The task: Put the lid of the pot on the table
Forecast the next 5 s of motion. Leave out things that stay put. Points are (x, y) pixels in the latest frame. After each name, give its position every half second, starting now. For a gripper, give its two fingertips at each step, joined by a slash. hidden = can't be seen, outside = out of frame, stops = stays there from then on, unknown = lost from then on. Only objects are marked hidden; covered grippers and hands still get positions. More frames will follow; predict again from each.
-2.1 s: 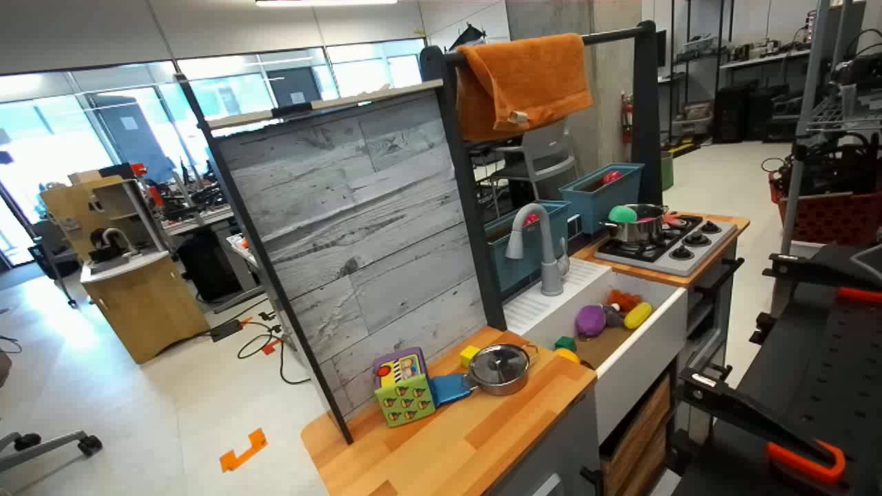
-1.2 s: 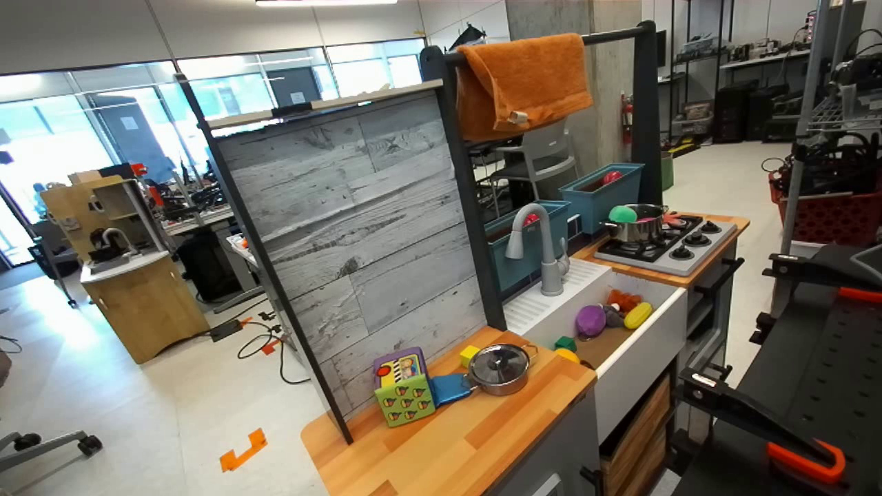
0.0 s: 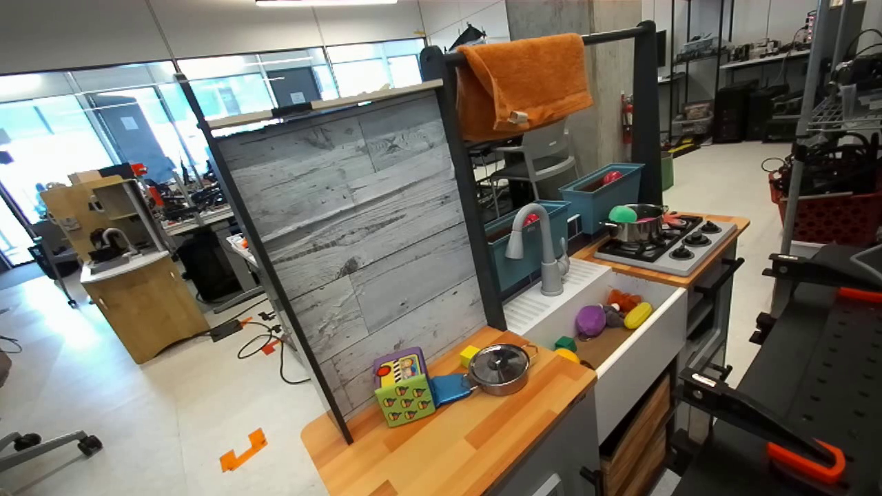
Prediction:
gripper: outside outside outside (728, 47)/(676, 48) (649, 105)/(594, 114) (598, 161)/(544, 172) (567, 209)/(514, 220) (550, 240)/(498, 252) (546, 267)/(496, 280) (555, 304)/(507, 321) (558, 322)/(514, 343)

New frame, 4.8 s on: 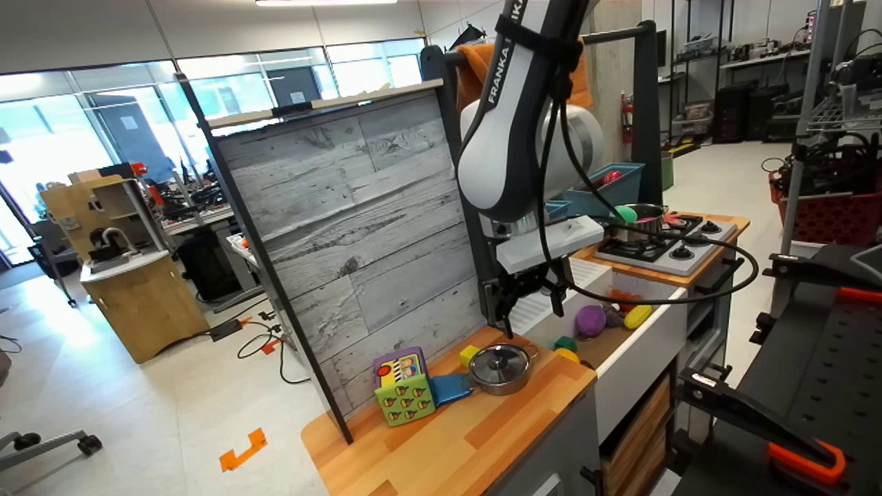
gripper: (558, 316)/(512, 336) (556, 324)/(515, 347) (561, 327)/(528, 355) (561, 333)/(529, 363) (550, 338)/(520, 369) (518, 330)/(490, 363) (509, 328)/(483, 361) (515, 345)/(491, 380) (506, 352)/(492, 372) (499, 355)/(494, 362) (499, 356)/(494, 364)

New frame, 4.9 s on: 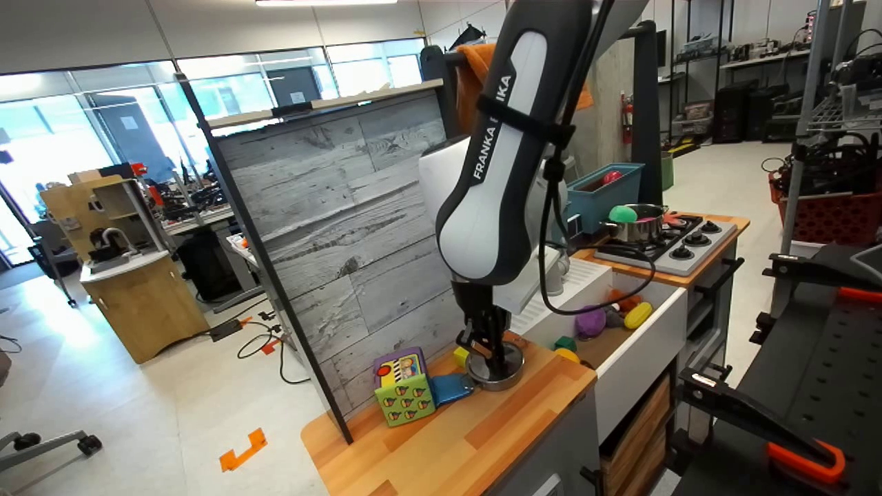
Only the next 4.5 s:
round pot lid with black knob: (495, 361) (495, 370) (487, 364) (500, 342) (513, 321) (518, 326) (521, 337) (524, 345) stops
small steel pot: (496, 366) (498, 380) (499, 389) (499, 389) (499, 389) (499, 389) (499, 386) (493, 384) stops
gripper: (499, 356)/(494, 363) (502, 370)/(498, 378) (485, 351)/(481, 359) (497, 311)/(493, 318) (519, 310)/(514, 316) (524, 324)/(519, 330) (524, 335)/(520, 341) (527, 340)/(522, 347) (525, 344)/(520, 351) (528, 336)/(511, 358)

